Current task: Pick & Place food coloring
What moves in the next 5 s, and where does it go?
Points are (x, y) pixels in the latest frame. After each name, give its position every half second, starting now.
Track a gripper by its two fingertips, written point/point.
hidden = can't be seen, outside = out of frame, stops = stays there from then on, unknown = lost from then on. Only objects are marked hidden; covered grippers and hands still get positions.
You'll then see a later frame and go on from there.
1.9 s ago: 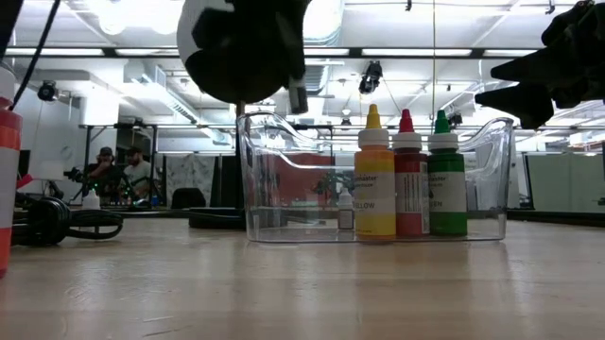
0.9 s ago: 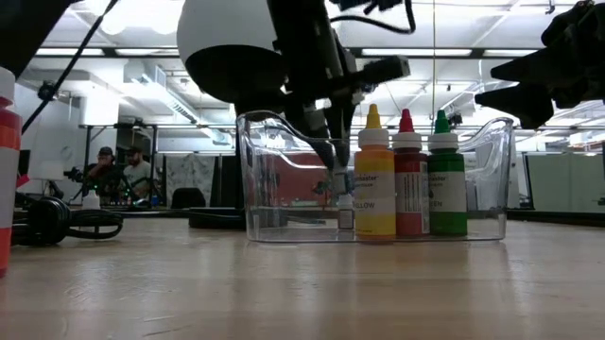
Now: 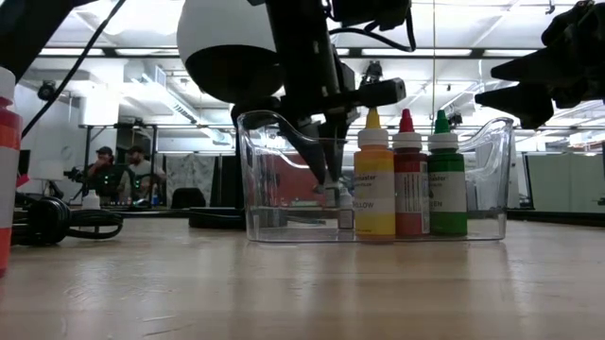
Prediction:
small white-capped dropper bottle: (330, 188) (327, 186) (331, 183) (318, 187) (317, 195) (316, 197) (320, 210) stops
robot's left gripper: (337, 166)/(341, 166) (335, 164)/(339, 163) (337, 162)/(341, 161) (324, 169)/(328, 169) (324, 177)/(328, 177) (322, 179)/(329, 178) (317, 180)/(334, 177) (314, 140)/(344, 131) (286, 51)/(311, 31) (186, 47)/(197, 35) (125, 129)/(135, 124)

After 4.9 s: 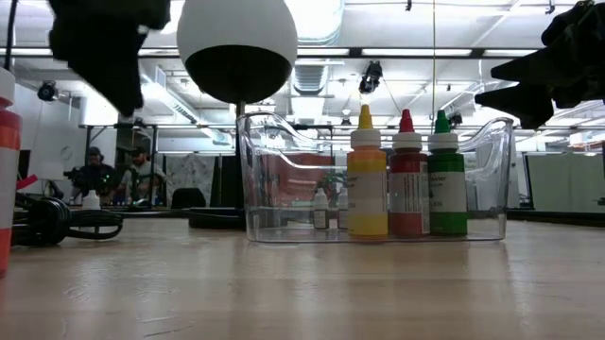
small white-capped dropper bottle: (91, 210) (91, 210) hidden hidden hidden hidden (116, 167) (152, 68) (195, 59) (264, 94) (294, 142)
robot's left gripper: (134, 111)/(143, 103) (109, 170)/(124, 169) (98, 215)/(116, 216) (99, 222)/(116, 226) (95, 221)/(109, 225) (99, 223)/(102, 224) (119, 161)/(122, 160) (164, 65)/(165, 60) (205, 52)/(207, 46) (284, 83)/(288, 79) (303, 133)/(310, 131)

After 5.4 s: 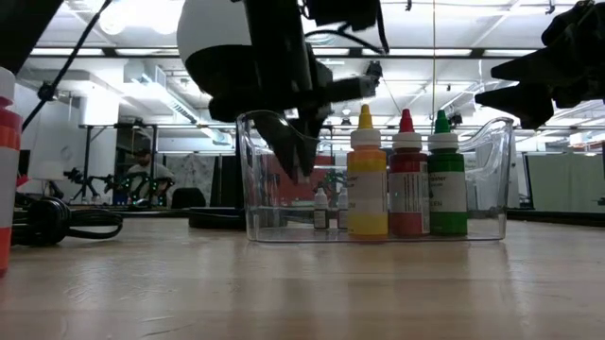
small white-capped dropper bottle: (300, 172) (307, 175) (300, 172) (295, 170) (296, 190) (302, 199) (301, 208) (305, 210) stops
robot's left gripper: (309, 164)/(315, 163) (312, 172)/(318, 171) (311, 159)/(318, 158) (303, 166)/(309, 165) (303, 189)/(309, 189) (309, 196)/(320, 196) (307, 197)/(321, 196) (311, 165)/(338, 161) (307, 100)/(338, 86) (249, 22)/outside outside

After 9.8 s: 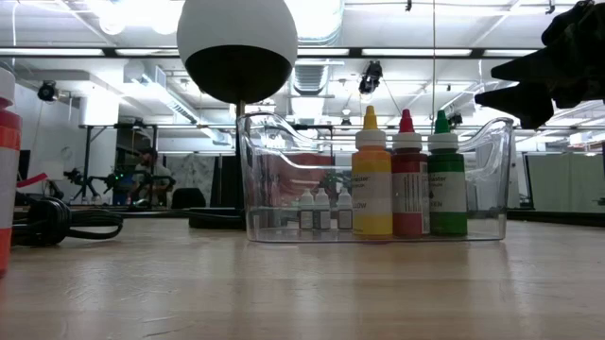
small dark-labelled dropper bottle: hidden hidden hidden (70, 16) (182, 31) (288, 75) (314, 122) (320, 142) (325, 156) (334, 175) (335, 197)
robot's left gripper: outside outside outside outside outside (296, 52)/(299, 49) (317, 106)/(321, 105) (332, 131)/(335, 131) (333, 134)/(335, 135) (344, 151)/(344, 151) (349, 169)/(349, 169)

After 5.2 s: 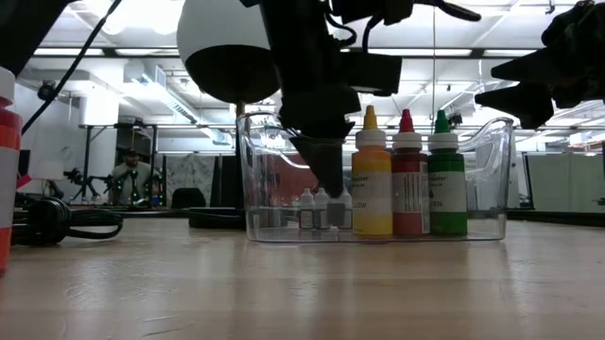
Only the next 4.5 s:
robot's left gripper: (348, 175)/(348, 176) (345, 182)/(346, 184) (342, 180)/(344, 184) (338, 140)/(341, 142) (317, 64)/(322, 61) (254, 37)/(263, 30) (174, 4)/outside outside outside outside

